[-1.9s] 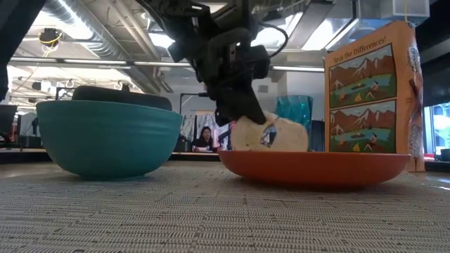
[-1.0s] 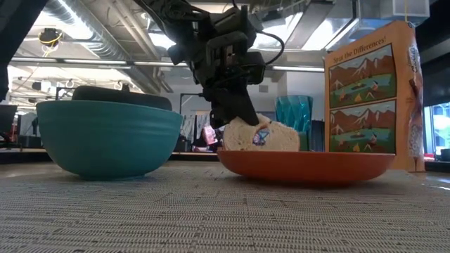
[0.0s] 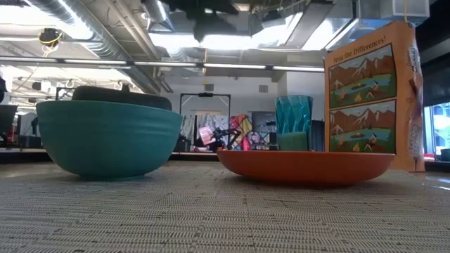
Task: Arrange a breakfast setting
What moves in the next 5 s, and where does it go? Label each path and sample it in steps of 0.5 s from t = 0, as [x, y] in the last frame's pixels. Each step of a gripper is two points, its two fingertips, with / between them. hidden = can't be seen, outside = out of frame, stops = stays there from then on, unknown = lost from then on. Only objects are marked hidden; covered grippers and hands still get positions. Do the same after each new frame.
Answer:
robot's left gripper: [236, 29]/[238, 14] [233, 18]/[235, 6] [228, 26]/[228, 13] [227, 28]/[228, 16] [227, 29]/[228, 17] [225, 32]/[225, 21] [224, 33]/[225, 22] [223, 35]/[224, 24] [223, 35]/[224, 24] [223, 35]/[224, 24] [214, 36]/[215, 23]
robot's right gripper: outside outside outside outside outside outside outside outside outside outside [347, 70]/[347, 70]

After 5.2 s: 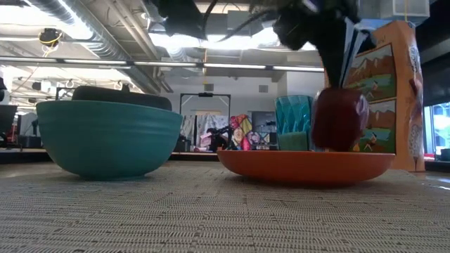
orange plate: [307, 167] [307, 167] [307, 167] [307, 167] [307, 167] [307, 167] [307, 167] [307, 167] [307, 167] [305, 167] [294, 167]
teal bowl: [109, 138] [109, 138] [109, 138] [109, 138] [109, 138] [109, 138] [109, 138] [109, 138] [109, 138] [102, 137] [97, 135]
red apple: [340, 120] [333, 136] [333, 136] [333, 136] [333, 136] [333, 136] [333, 136] [333, 136] [333, 136] [331, 136] [320, 136]
grey woven placemat: [229, 208] [229, 208] [229, 208] [229, 208] [229, 208] [229, 208] [229, 208] [229, 208] [229, 208] [225, 208] [219, 208]
robot's left gripper: [204, 37]/[205, 26] [192, 38]/[193, 28] [176, 39]/[177, 28] [59, 28]/[58, 10] outside outside [81, 44]/[91, 23] [130, 110]/[137, 106] [132, 150]/[134, 150] [104, 174]/[105, 175] [78, 171]/[78, 172]
robot's right gripper: [339, 87]/[339, 87] [327, 101]/[330, 102] [301, 71]/[312, 79] [280, 3]/[289, 14] [296, 0]/[302, 9] [291, 16]/[296, 22] [272, 64]/[276, 69] [278, 38]/[284, 45] [297, 26]/[304, 30] stops

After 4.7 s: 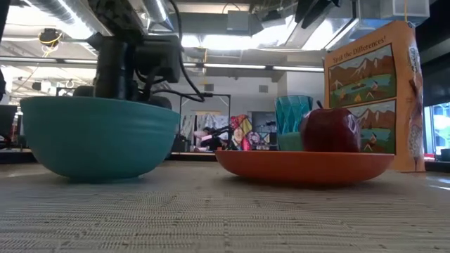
orange plate: [304, 167] [286, 166] [268, 165] [264, 165] stops
teal bowl: [99, 137] [96, 133] [92, 129] [80, 138] stops
red apple: [330, 136] [314, 136] [298, 136] stops
translucent teal cup: [293, 129] [293, 129] [293, 129] [293, 129] [293, 129] [291, 129] [288, 129] [269, 115] [226, 96] [211, 83] [214, 86]
grey woven placemat: [224, 208] [217, 207] [210, 207] stops
robot's left gripper: [94, 173]/[94, 174] [80, 171]/[81, 172] [100, 167]/[101, 167] [109, 146]/[111, 148] [141, 91]/[146, 88] [148, 61]/[153, 56] [148, 61]/[153, 56] [148, 61]/[154, 56] [189, 42]/[196, 34] [202, 50]/[209, 43] [199, 53]/[203, 49]
robot's right gripper: [296, 24]/[303, 29] [296, 24]/[303, 29] [295, 24]/[302, 28] [291, 56]/[297, 59] [279, 89]/[283, 90] [289, 104]/[290, 105] [288, 110]/[288, 110] [275, 92]/[275, 92] [240, 71]/[240, 71] [227, 58]/[227, 58] [227, 58]/[227, 58]

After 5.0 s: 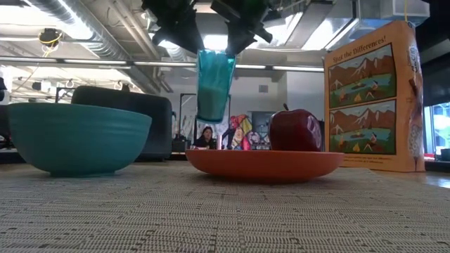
translucent teal cup: [214, 86] [216, 80] [219, 75] [222, 71] [226, 69] [229, 67] [229, 52] [236, 124] [248, 126] stops
robot's left gripper: [199, 53]/[203, 49] [201, 50]/[206, 46] [202, 43]/[206, 38] [210, 45]/[214, 41] [211, 39]/[216, 35] [205, 42]/[213, 38] [207, 45]/[213, 42] [209, 46]/[209, 46] [208, 48]/[208, 48] [219, 67]/[220, 67] [235, 85]/[244, 78]
robot's right gripper: [227, 58]/[227, 58] [222, 48]/[222, 48] [231, 47]/[231, 47] [225, 36]/[225, 36] [225, 34]/[225, 34] [226, 35]/[226, 35] [218, 19]/[218, 19] [217, 13]/[217, 13] [221, 13]/[221, 13] [259, 14]/[259, 14] [298, 1]/[301, 4]

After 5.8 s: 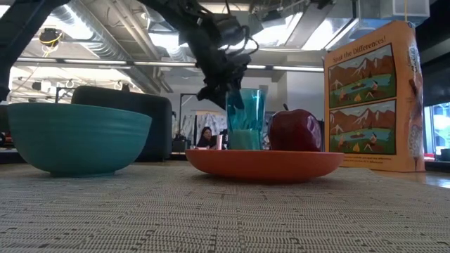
translucent teal cup: [246, 126] [243, 122] [176, 105] [176, 98] [158, 114] [153, 118] stops
robot's left gripper: [234, 113]/[242, 108] [235, 113]/[235, 112] [177, 93]/[177, 93] [178, 83]/[178, 83] [157, 108]/[157, 107] [157, 94]/[157, 92] [145, 55]/[148, 48] outside outside outside outside
robot's right gripper: [309, 2]/[318, 10] [310, 2]/[319, 10] outside/[319, 2] outside/[319, 2] outside outside/[318, 2] outside outside outside outside/[243, 28] outside/[240, 29]

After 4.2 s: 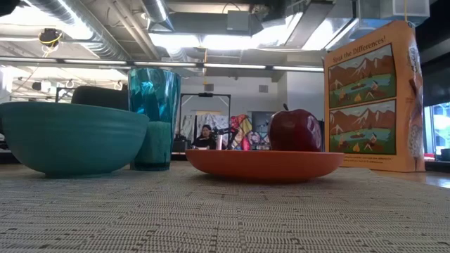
robot's right gripper: outside/[239, 0] [238, 2]/[244, 34] outside/[240, 30] outside/[240, 31] outside/[239, 29] outside outside outside outside outside outside

